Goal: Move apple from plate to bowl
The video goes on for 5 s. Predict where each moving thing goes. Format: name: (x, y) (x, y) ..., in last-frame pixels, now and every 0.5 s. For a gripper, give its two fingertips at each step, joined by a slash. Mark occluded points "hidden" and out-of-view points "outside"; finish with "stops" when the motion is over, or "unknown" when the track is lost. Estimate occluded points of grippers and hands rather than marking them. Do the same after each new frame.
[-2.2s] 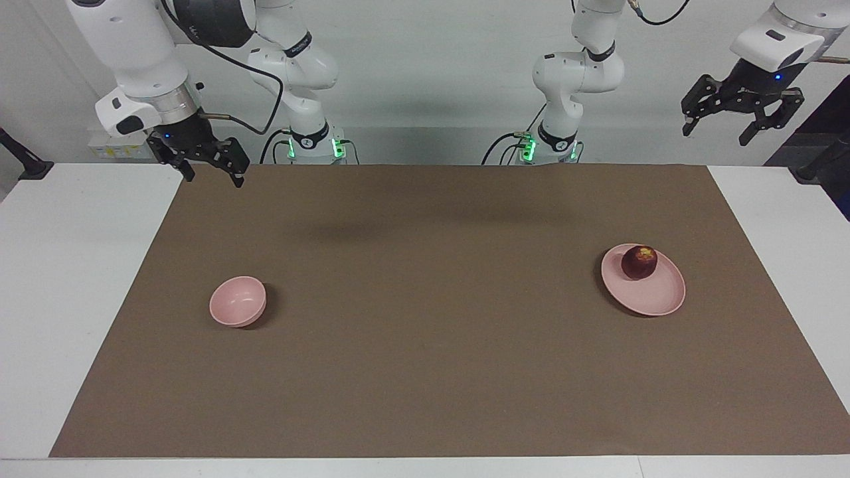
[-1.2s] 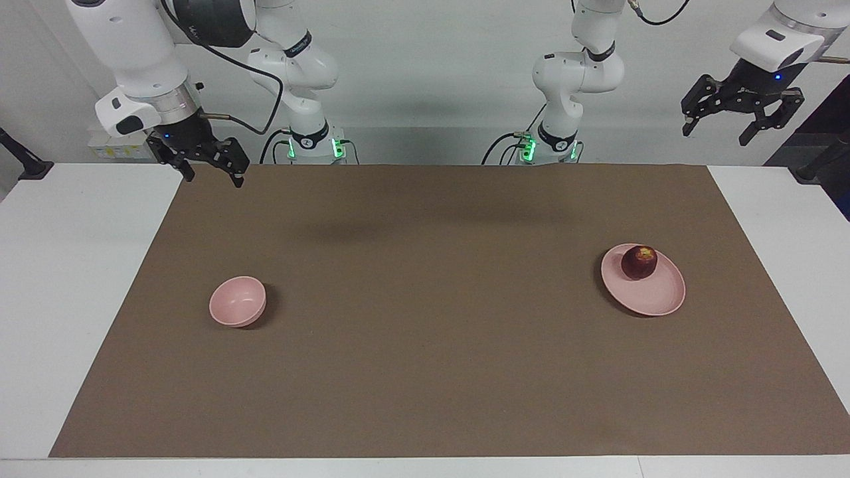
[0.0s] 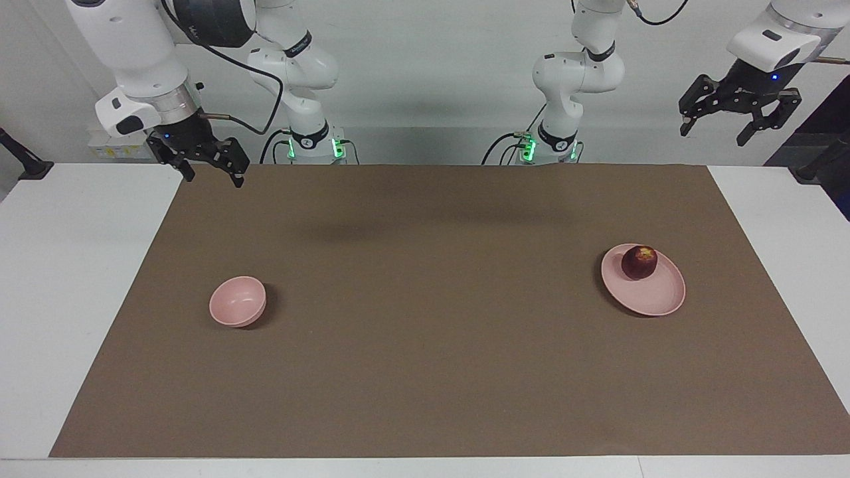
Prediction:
robot's left gripper: (687, 132)/(739, 141) (684, 132)/(737, 141) (682, 131)/(735, 140) (683, 145)/(734, 153) (684, 188)/(729, 193) (672, 218)/(713, 222) (653, 233)/(691, 238) (640, 247)/(677, 251) (628, 260)/(663, 264) (629, 262)/(656, 266) (625, 264)/(654, 271)
robot's right gripper: (193, 178)/(238, 184) (193, 178)/(238, 184) (193, 178)/(238, 184) (193, 178)/(238, 184) (190, 178)/(236, 184) (183, 177)/(228, 184) (213, 183)/(251, 193) (272, 200)/(299, 218) (328, 208)/(345, 232) (366, 209)/(380, 234) (411, 213)/(417, 242)

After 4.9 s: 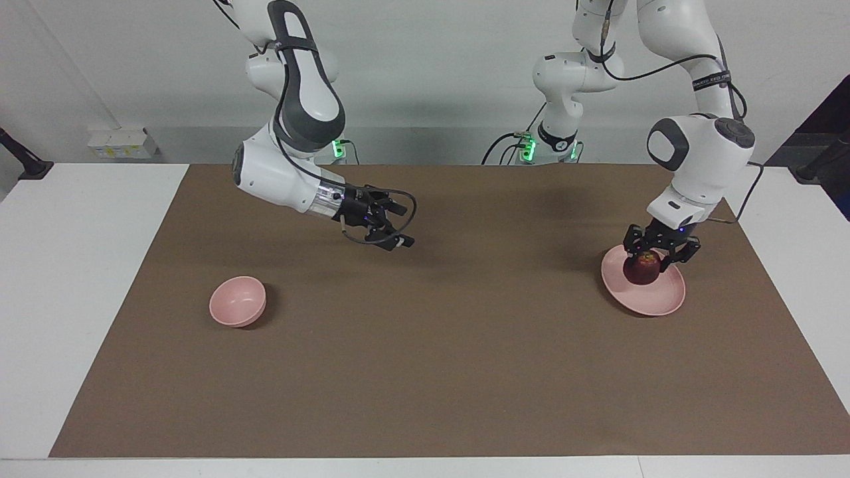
dark red apple: (641, 267) (566, 261) (506, 243) (458, 226) (451, 224) (450, 224) (450, 224) (445, 223) (397, 227) (335, 232) (269, 245)
robot's left gripper: (629, 265)/(658, 271) (556, 255)/(581, 264) (486, 234)/(506, 245) (454, 218)/(472, 230) (445, 218)/(464, 230) (443, 217)/(462, 230) (443, 217)/(462, 230) (438, 209)/(464, 227) (480, 225)/(511, 240) (554, 246)/(593, 254) (609, 216)/(655, 227)
robot's right gripper: (407, 213)/(414, 242) (426, 212)/(431, 242) (428, 214)/(432, 243) (441, 220)/(444, 250) (448, 219)/(448, 250) (454, 219)/(454, 247) (455, 220)/(455, 245) (451, 223)/(451, 247) (414, 233)/(415, 256) (318, 234)/(321, 257) (257, 243)/(269, 264)

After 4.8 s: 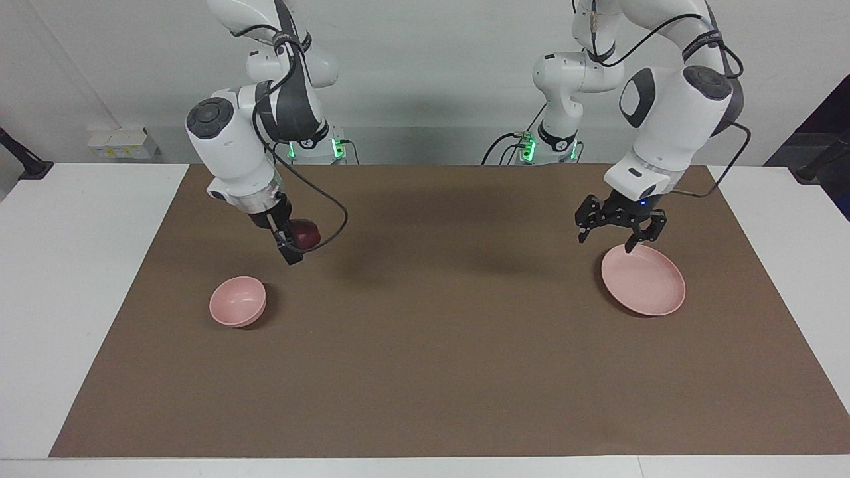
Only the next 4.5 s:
dark red apple: (301, 235) (230, 258) (235, 280) (238, 295) stops
robot's left gripper: (583, 240)/(626, 249) (634, 172)/(684, 182) (644, 144)/(694, 153) (664, 140)/(715, 147) (670, 133)/(721, 140) stops
robot's right gripper: (290, 237)/(299, 260) (215, 263)/(229, 282) (224, 285)/(238, 304) (222, 297)/(236, 315) (220, 296)/(239, 319) (208, 284)/(238, 300) (202, 256)/(242, 261) (197, 192)/(241, 197) (195, 179)/(239, 184) (194, 179)/(238, 185)

